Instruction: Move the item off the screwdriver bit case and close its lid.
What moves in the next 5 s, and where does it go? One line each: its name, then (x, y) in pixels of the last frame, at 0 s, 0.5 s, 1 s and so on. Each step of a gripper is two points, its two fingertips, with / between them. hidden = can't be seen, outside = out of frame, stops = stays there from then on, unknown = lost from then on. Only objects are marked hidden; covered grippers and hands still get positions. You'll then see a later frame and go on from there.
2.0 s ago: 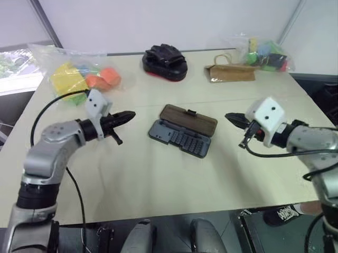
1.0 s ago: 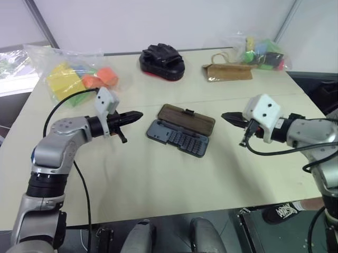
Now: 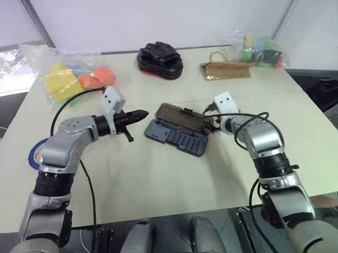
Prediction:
screwdriver bit case with tinted lid: (178, 130) (177, 132) (176, 135) (173, 137) (167, 145) (165, 151) (165, 153) (167, 153) stops
left gripper: (148, 112)/(147, 114) (148, 111)/(147, 113) (148, 111)/(147, 113) (148, 110)/(147, 112) (147, 109)/(146, 111) (147, 108)/(146, 110) (147, 109)/(146, 111) (147, 110)/(146, 112) (142, 131)/(141, 133) (148, 155)/(147, 157) (150, 158)/(149, 160)
right gripper: (203, 123)/(204, 121) (202, 123)/(204, 123) (202, 124)/(203, 124) (199, 122)/(200, 124) (190, 128)/(191, 130) (184, 132)/(185, 134) (183, 134)/(184, 135) (179, 141)/(180, 135) (184, 123)/(196, 104) (178, 120)/(191, 105) (180, 132)/(186, 119)

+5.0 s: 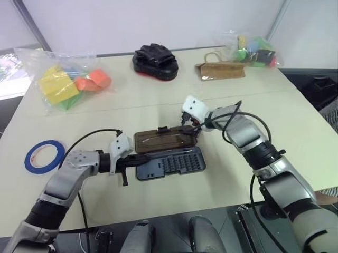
screwdriver bit case with tinted lid: (168, 153) (168, 153) (168, 153) (165, 149) (165, 151) (163, 151) (161, 147) (161, 146) (162, 142) (164, 139) (168, 139)
left gripper: (150, 158)/(149, 160) (151, 164)/(149, 167) (151, 164)/(150, 167) (152, 162)/(151, 164) (152, 157)/(151, 159) (152, 156)/(151, 158) (151, 148)/(150, 150) (144, 120)/(143, 122) (129, 108)/(129, 110) (141, 120)/(142, 124) (144, 122)/(144, 124)
right gripper: (180, 132)/(186, 119) (175, 137)/(182, 127) (176, 130)/(182, 121) (176, 129)/(183, 125) (179, 133)/(184, 127) (177, 134)/(182, 127) (179, 135)/(181, 132) (180, 135)/(181, 130) (178, 130)/(180, 120) (177, 126)/(179, 115) (186, 124)/(189, 106)

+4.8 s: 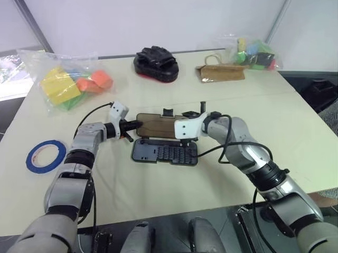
screwdriver bit case with tinted lid: (166, 139) (170, 140) (173, 146) (175, 151) (176, 155) stops
left gripper: (143, 122)/(143, 124) (146, 122)/(146, 124) (150, 126)/(149, 128) (154, 130)/(153, 132) (164, 125)/(162, 127) (173, 133)/(172, 135) (172, 146)/(170, 148) (168, 154)/(166, 156) (176, 144)/(174, 146) (181, 140)/(179, 141) (180, 139)/(179, 141)
right gripper: (179, 126)/(182, 114) (195, 122)/(201, 93) (195, 124)/(205, 98) (195, 125)/(208, 103) (189, 134)/(202, 116) (178, 156)/(191, 137) (177, 169)/(188, 152) (178, 172)/(188, 155) (173, 172)/(182, 158) (172, 171)/(179, 161) (169, 168)/(173, 165)

